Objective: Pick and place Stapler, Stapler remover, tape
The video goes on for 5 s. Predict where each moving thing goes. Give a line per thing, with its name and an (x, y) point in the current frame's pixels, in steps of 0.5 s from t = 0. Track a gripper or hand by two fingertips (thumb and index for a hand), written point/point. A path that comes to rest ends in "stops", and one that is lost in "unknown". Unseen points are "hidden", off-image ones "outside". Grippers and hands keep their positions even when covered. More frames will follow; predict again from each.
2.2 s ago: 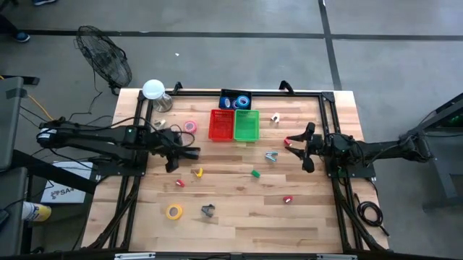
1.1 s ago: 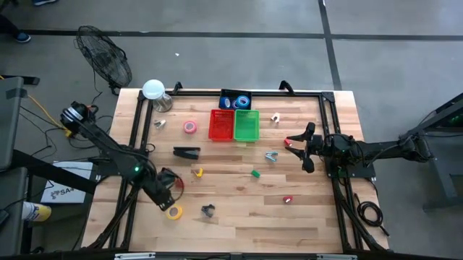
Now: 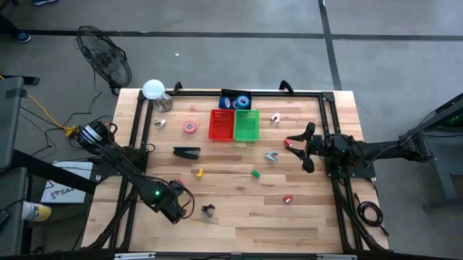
yellow tape roll: hidden (174, 212) (178, 208) (188, 188) (204, 151) (219, 114) (229, 92) (231, 94) stops
robot's left gripper: (168, 202)/(173, 208) (169, 205)/(172, 209) (170, 208)/(171, 209) (186, 181)/(186, 183) (209, 130)/(210, 132) (223, 91)/(224, 92) (227, 88)/(228, 89) (229, 89)/(230, 90) (231, 87)/(232, 89) (233, 87)/(233, 89) (233, 88)/(234, 92)

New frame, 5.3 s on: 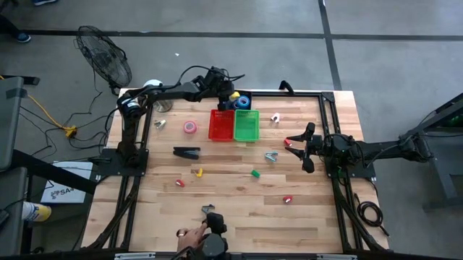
pink tape roll: (190, 127) (190, 127) (190, 127) (190, 127) (190, 127) (190, 127) (190, 127) hidden (229, 97) (235, 94) (242, 92)
human hand: (208, 236)/(205, 224) (202, 248)/(198, 234) outside outside outside outside outside outside outside outside outside
robot's left gripper: (232, 87)/(232, 92) (227, 83)/(229, 90) (200, 107)/(203, 113) (190, 121)/(195, 128) (188, 121)/(195, 130) (189, 123)/(197, 131) (190, 127)/(195, 133) (194, 132)/(194, 133) (219, 109)/(220, 110) (243, 96)/(244, 97) (247, 95)/(248, 96)

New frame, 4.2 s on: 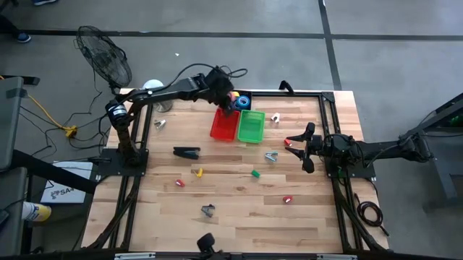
pink tape roll: (229, 97) (239, 93) (241, 94) (238, 94) stops
robot's left gripper: (232, 99)/(232, 101) (246, 98)/(247, 98) (244, 97)/(245, 98) (241, 95)/(242, 96) (238, 96)/(241, 97) (239, 94)/(242, 96) (238, 94)/(242, 96) (238, 94)/(242, 96) (237, 95)/(243, 99) (234, 97)/(241, 100) (233, 94)/(240, 98)

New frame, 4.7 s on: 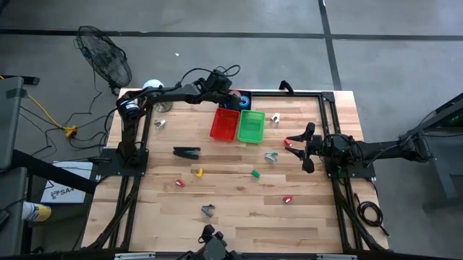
robot's left gripper: (234, 96)/(241, 100) (233, 96)/(240, 100) (231, 96)/(238, 99) (230, 98)/(238, 102) (230, 97)/(238, 100) (219, 99)/(227, 105) (195, 124)/(200, 133) (187, 137)/(189, 147) (175, 137)/(178, 147) (182, 137)/(182, 148) (181, 139)/(181, 151)

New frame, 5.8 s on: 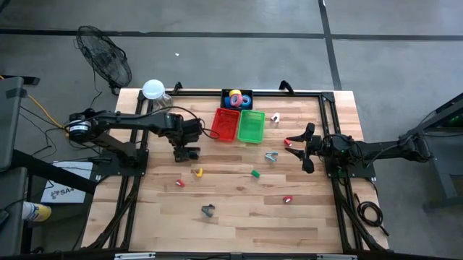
black stapler: (187, 152) (186, 153) (185, 155) (184, 154) (184, 154) (184, 154) (184, 152) (209, 140) (221, 125) (229, 117) (229, 119)
robot's left gripper: (184, 139)/(186, 152) (185, 142)/(187, 155) (185, 143)/(185, 156) (181, 147)/(179, 159) (186, 149)/(182, 161) (185, 148)/(182, 158) (185, 149)/(185, 157) (209, 134)/(211, 142) (222, 115)/(228, 119) stops

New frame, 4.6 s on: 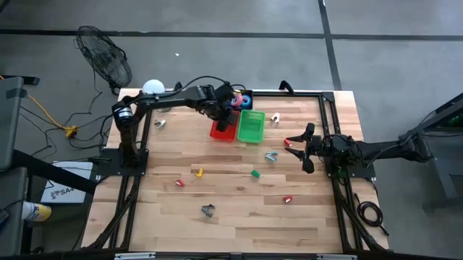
robot's left gripper: (223, 118)/(229, 120) (221, 119)/(228, 122) (220, 120)/(228, 123) (220, 119)/(227, 123) (220, 118)/(231, 123) (211, 116)/(220, 121) (178, 115)/(187, 121) (161, 121)/(170, 126) (158, 116)/(167, 122) (160, 118)/(168, 124) (156, 117)/(163, 125)

